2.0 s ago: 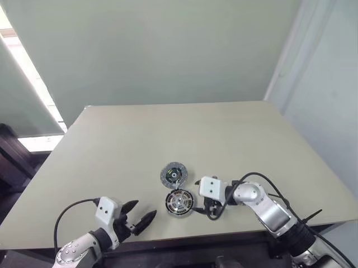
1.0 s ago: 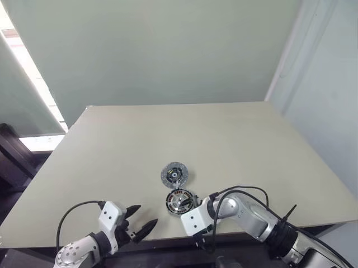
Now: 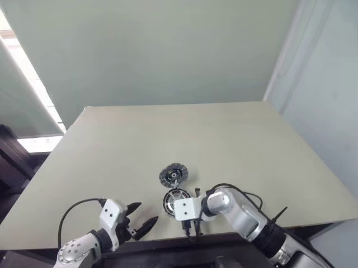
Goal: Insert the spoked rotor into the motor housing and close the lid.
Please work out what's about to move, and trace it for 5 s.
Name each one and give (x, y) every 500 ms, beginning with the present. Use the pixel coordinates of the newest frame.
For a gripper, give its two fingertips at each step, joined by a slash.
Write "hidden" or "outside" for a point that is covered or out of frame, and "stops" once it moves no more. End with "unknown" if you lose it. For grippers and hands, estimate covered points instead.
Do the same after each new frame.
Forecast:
round metal motor housing: (177, 203) (178, 203) (178, 203) (178, 203) (178, 203) (178, 203) (178, 203) (179, 202) (179, 202) (180, 200) (177, 196)
round gray motor lid: (173, 176) (182, 174) (186, 174) (186, 175) (186, 175) (186, 175) (186, 175) (186, 175) (186, 175) (195, 176) (198, 177)
left gripper: (142, 203)/(158, 217) (140, 205)/(156, 221) (141, 206)/(157, 222) (143, 205)/(160, 221) (144, 206)/(161, 222) (144, 206)/(160, 222) stops
right gripper: (180, 204)/(183, 208) (176, 203)/(179, 206) (174, 202)/(177, 205) (173, 200)/(172, 212) (174, 197)/(170, 219) (178, 197)/(182, 216) (181, 198)/(190, 214) (183, 198)/(191, 212) (182, 206)/(186, 209) (185, 205)/(189, 208) (180, 199)/(183, 203)

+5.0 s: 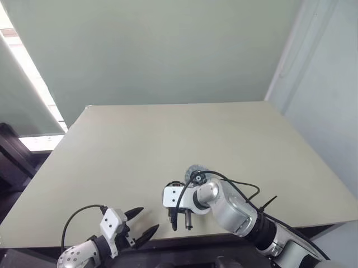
round metal motor housing: (177, 196) (176, 205) (174, 209) (172, 209) stops
round gray motor lid: (198, 177) (196, 184) (196, 188) (195, 190) (193, 191) (192, 191) (192, 191) (192, 191) (188, 191) (178, 194) (174, 198)
left gripper: (144, 208)/(159, 224) (144, 210)/(159, 227) (147, 210)/(162, 228) (148, 211)/(163, 228) (148, 211)/(163, 228) (147, 213)/(163, 229) (146, 214)/(161, 229) (147, 217)/(154, 224) (145, 218)/(147, 219) (142, 216)/(143, 218) (142, 215)/(144, 217)
right gripper: (180, 199)/(183, 203) (177, 207)/(180, 210) (172, 211)/(175, 214) (169, 211)/(171, 214) (166, 207)/(168, 219) (164, 200)/(162, 221) (184, 167)/(175, 184) (204, 164)/(197, 172) (201, 180)/(195, 191) (186, 187)/(177, 205) (176, 191)/(169, 213)

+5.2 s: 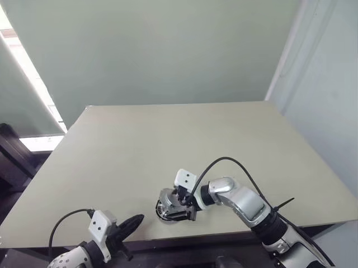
round gray motor lid: (172, 200) (172, 200) (172, 199) (172, 200) (171, 202) (170, 204) (169, 205) (169, 207) stops
left gripper: (142, 215)/(144, 217) (143, 214)/(145, 216) (144, 215)/(146, 217) (144, 216)/(146, 218) (145, 218)/(146, 219) (145, 218)/(147, 219) (145, 218)/(147, 219) (145, 218)/(147, 219) (145, 218)/(147, 219) (147, 217)/(148, 219) (156, 210)/(157, 212)
right gripper: (172, 192)/(166, 216) (164, 186)/(155, 208) (166, 181)/(158, 201) (170, 185)/(163, 204) (173, 190)/(168, 208) (173, 192)/(168, 210) (171, 194)/(166, 212) (170, 195)/(165, 214) (171, 200)/(166, 214) (170, 203)/(167, 215) (169, 203)/(167, 215)

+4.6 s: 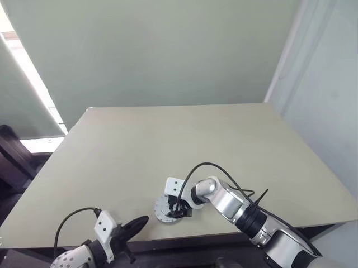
left gripper: (147, 217)/(149, 218) (156, 210)/(158, 212) (160, 207)/(162, 209) (161, 207)/(162, 209) (161, 207)/(163, 208) (161, 207)/(162, 209) (160, 207)/(162, 209) (162, 209)/(164, 210) (162, 209)/(164, 211) (161, 209)/(162, 211) (159, 210)/(161, 211)
right gripper: (169, 203)/(167, 215) (170, 203)/(167, 215) (170, 203)/(168, 216) (172, 198)/(169, 217) (179, 194)/(174, 204) (184, 203)/(175, 201) (186, 211)/(171, 202) (185, 202)/(172, 192) (184, 200)/(172, 191) (183, 200)/(173, 193) (182, 200)/(175, 195)

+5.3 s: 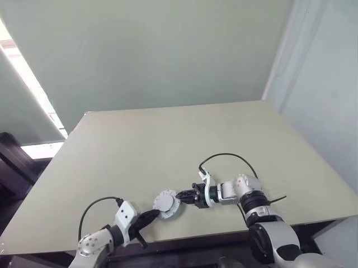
round metal motor housing: (169, 206) (165, 208) (161, 209) (160, 208) (160, 194) (158, 190) (157, 189) (157, 189) (157, 189) (139, 179) (110, 180)
round gray motor lid: (167, 204) (163, 206) (159, 207) (159, 206) (159, 191) (158, 187) (156, 186) (156, 186) (156, 187) (139, 177) (108, 178)
left gripper: (158, 210)/(160, 212) (149, 208)/(161, 213) (134, 207)/(148, 206) (131, 201)/(136, 196) (127, 199)/(130, 194) (136, 195)/(139, 188) (149, 191)/(152, 182) (152, 190)/(154, 181) (150, 190)/(152, 181) (133, 181)/(133, 172) (108, 181)/(106, 173)
right gripper: (181, 200)/(176, 196) (178, 203)/(173, 199) (175, 206)/(171, 200) (174, 205)/(171, 199) (175, 193)/(172, 187) (174, 189)/(171, 183) (173, 188)/(170, 182) (172, 188)/(169, 181) (171, 191)/(165, 179) (171, 188)/(162, 182) (176, 188)/(164, 189)

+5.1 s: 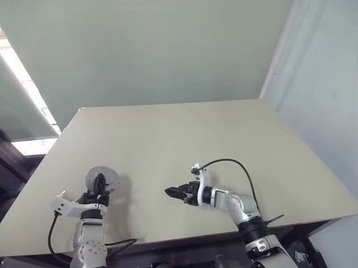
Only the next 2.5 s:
round metal motor housing: (103, 181) (110, 179) (112, 182) (114, 186) stops
round gray motor lid: (102, 179) (109, 176) (111, 180) (112, 184) stops
left gripper: (102, 181)/(101, 174) (108, 179)/(108, 170) (110, 180)/(111, 172) (112, 181)/(114, 174) (91, 184)/(89, 175) (99, 173)/(117, 171)
right gripper: (177, 188)/(165, 190) (176, 185)/(163, 194) (176, 185)/(163, 195) (176, 185)/(163, 196) (177, 183)/(164, 194) (196, 166)/(183, 176)

